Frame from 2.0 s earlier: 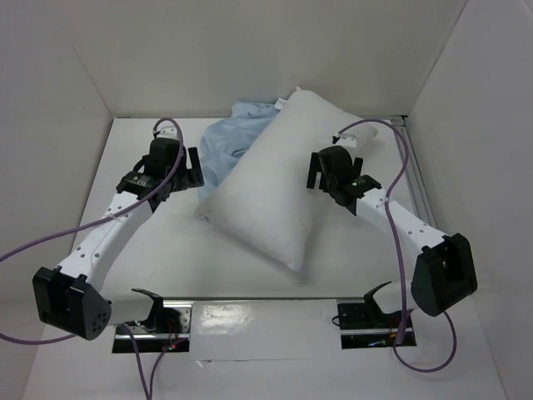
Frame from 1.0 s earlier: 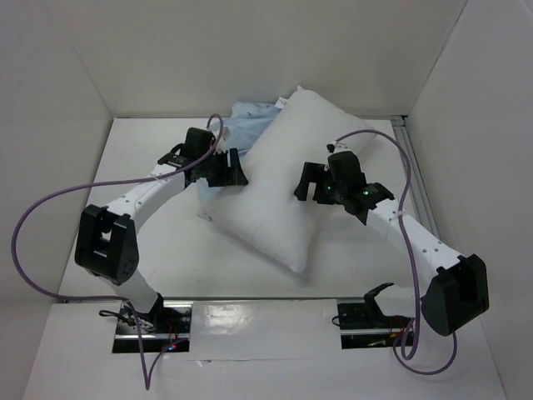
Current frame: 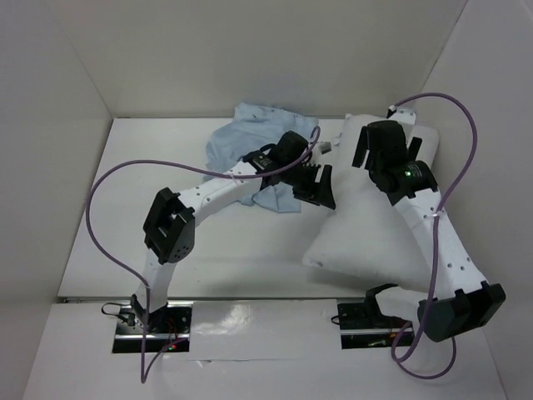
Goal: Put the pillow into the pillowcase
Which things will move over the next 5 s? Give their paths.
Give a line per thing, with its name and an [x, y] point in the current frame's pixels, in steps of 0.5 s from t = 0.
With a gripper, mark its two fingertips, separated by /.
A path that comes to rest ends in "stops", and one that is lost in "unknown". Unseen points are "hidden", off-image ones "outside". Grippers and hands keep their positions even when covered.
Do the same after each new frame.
white pillow: [379, 204] [379, 204] [379, 204] [380, 201] [384, 192] [386, 189] stops
light blue pillowcase: [257, 158] [257, 158] [257, 158] [257, 158] [257, 158] [257, 158] [257, 158] [256, 158] [253, 148] [246, 119] [244, 148]
robot's left gripper: [320, 203]/[334, 206] [240, 168]/[258, 165] [234, 190]/[254, 185] [297, 230]/[313, 230] [328, 255]/[343, 255] [278, 226]/[298, 227] [199, 215]/[221, 207] [207, 213]/[213, 210] [199, 181]/[199, 181] [150, 105]/[150, 105] [122, 107]/[122, 107]
robot's right gripper: [366, 156]/[398, 163] [313, 185]/[319, 185] [315, 217]/[331, 219] [368, 173]/[394, 186] [366, 153]/[389, 162] [316, 139]/[344, 144] [267, 192]/[292, 187] [272, 204]/[295, 199] [288, 190]/[288, 190] [330, 81]/[330, 81] [359, 73]/[359, 73]

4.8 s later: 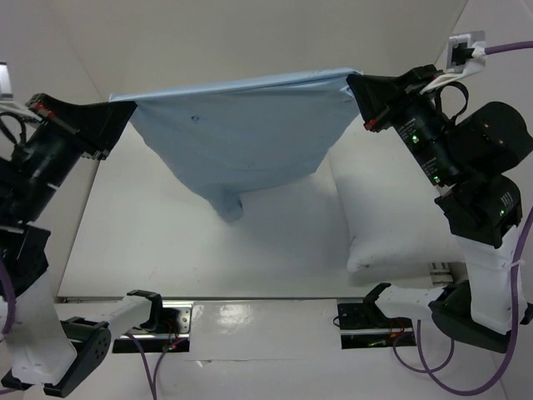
light blue pillowcase: [242, 133] [248, 177] [231, 200] [220, 204] [220, 204] [220, 204] [218, 195] [214, 180] [212, 173] [210, 171] [209, 168]
robot's left gripper: [128, 99]/[128, 99] [153, 101]/[153, 101] [138, 128]/[145, 121] [173, 214]/[187, 202] [179, 260]/[195, 247] [190, 253]/[190, 253] [185, 207]/[185, 207] [163, 182]/[168, 178] [154, 219]/[172, 203] [178, 227]/[178, 227] [167, 171]/[167, 171]
robot's right gripper: [356, 72]/[356, 72] [328, 76]/[328, 76] [247, 106]/[264, 103] [259, 161]/[284, 157] [276, 228]/[301, 225] [284, 243]/[310, 244] [292, 233]/[292, 233] [255, 152]/[276, 152] [273, 182]/[298, 183] [269, 193]/[294, 194] [260, 194]/[282, 195]

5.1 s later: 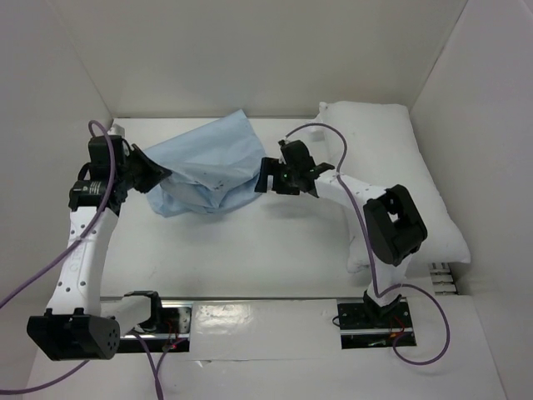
light blue pillowcase: [208, 167] [208, 167] [208, 167] [219, 183] [230, 198] [230, 198] [227, 197] [216, 188] [206, 179] [198, 172] [198, 172]
robot's left gripper: [169, 172]/[169, 172] [167, 158]/[167, 158] [166, 158]/[166, 158] [166, 195]/[170, 193] [158, 210]/[177, 194] [162, 214]/[180, 197] [168, 188]/[168, 188] [142, 167]/[149, 160] [204, 173]/[223, 170] [250, 214]/[268, 221] [247, 214]/[258, 220]
robot's right gripper: [255, 190]/[277, 192] [233, 171]/[252, 177] [244, 164]/[244, 164] [295, 177]/[295, 177] [300, 193]/[313, 194] [284, 227]/[310, 224] [293, 225]/[293, 225] [267, 183]/[278, 181] [301, 160]/[330, 160] [340, 171]/[369, 177] [338, 172]/[366, 177]

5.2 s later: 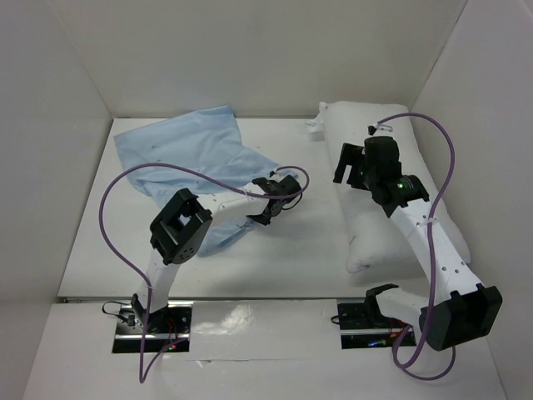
white pillow: [388, 188] [388, 188] [388, 188] [388, 188] [388, 188] [388, 188] [388, 188] [380, 191] [362, 205] [360, 200] [361, 191]
robot's left gripper: [247, 215]/[254, 219] [246, 213]/[255, 217] [246, 214]/[253, 219] [241, 214]/[255, 222] [241, 215]/[248, 218] [243, 216]/[243, 216] [246, 178]/[246, 178] [237, 167]/[237, 167] [205, 147]/[205, 147] [200, 147]/[200, 147] [199, 146]/[199, 146]
robot's right gripper: [337, 172]/[365, 177] [337, 172]/[364, 177] [337, 172]/[364, 177] [337, 172]/[364, 177] [337, 172]/[364, 177] [336, 172]/[363, 178] [341, 155]/[370, 161] [349, 160]/[349, 160] [330, 189]/[341, 190] [302, 176]/[321, 176] [313, 206]/[342, 207]

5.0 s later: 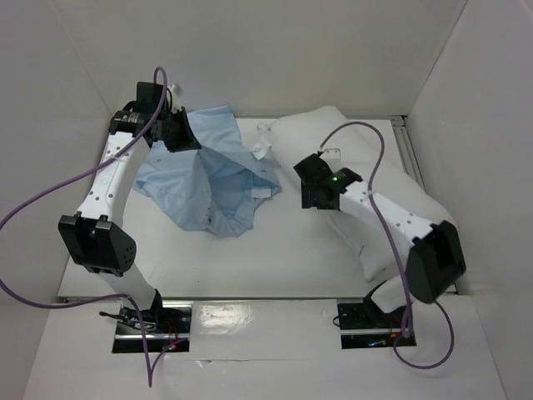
white pillow: [361, 190] [363, 178] [359, 196] [354, 212] [351, 216] [348, 219] [340, 228] [332, 231] [327, 220] [321, 212] [316, 208]
light blue pillowcase: [202, 171] [202, 171] [201, 171] [199, 171] [198, 171] [198, 171] [198, 170] [197, 169] [192, 169] [186, 166] [183, 165]
robot's left gripper: [199, 146]/[199, 146] [197, 146]/[197, 146] [192, 151]/[192, 151] [182, 147]/[182, 147] [201, 148]/[201, 148] [200, 152]/[200, 152] [202, 151]/[202, 151] [203, 148]/[203, 148] [202, 168]/[202, 168] [210, 180]/[210, 180] [209, 193]/[209, 193]
robot's right gripper: [315, 202]/[344, 202] [308, 128]/[338, 133] [323, 159]/[323, 159] [316, 203]/[327, 204] [273, 197]/[302, 195] [294, 204]/[294, 204] [284, 225]/[284, 225] [272, 238]/[272, 238] [270, 200]/[270, 200] [258, 188]/[258, 188] [248, 182]/[248, 182]

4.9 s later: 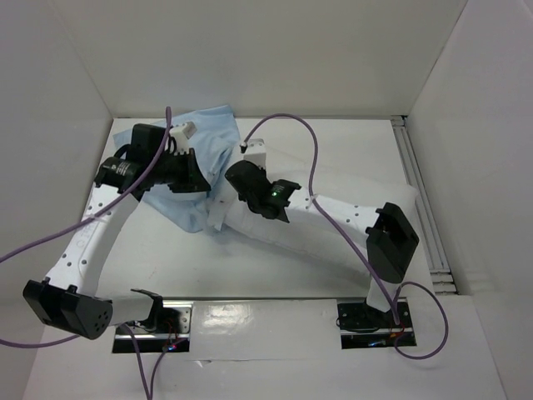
white pillow: [316, 208] [315, 208] [316, 210] [316, 211] [316, 211] [316, 213] [312, 220] [309, 223] [312, 221] [320, 220] [321, 220]
light blue pillowcase: [183, 164] [183, 166] [182, 170] [182, 170] [182, 170] [182, 171] [181, 177] [183, 185] [196, 170] [198, 169] [200, 162]
robot's left gripper: [210, 188]/[210, 188] [212, 207]/[212, 207] [206, 166]/[223, 165] [211, 162]/[224, 159] [219, 168]/[219, 168] [224, 146]/[224, 146] [236, 139]/[236, 139] [238, 149]/[238, 149] [249, 171]/[249, 171] [230, 173]/[251, 176] [201, 215]/[221, 212]
robot's right gripper: [248, 183]/[248, 183] [245, 183]/[245, 183] [242, 198]/[242, 198] [240, 200]/[240, 200] [240, 200]/[240, 200] [238, 205]/[238, 205] [230, 226]/[230, 226] [237, 231]/[237, 231] [244, 215]/[244, 215] [254, 207]/[254, 207] [259, 201]/[259, 201]

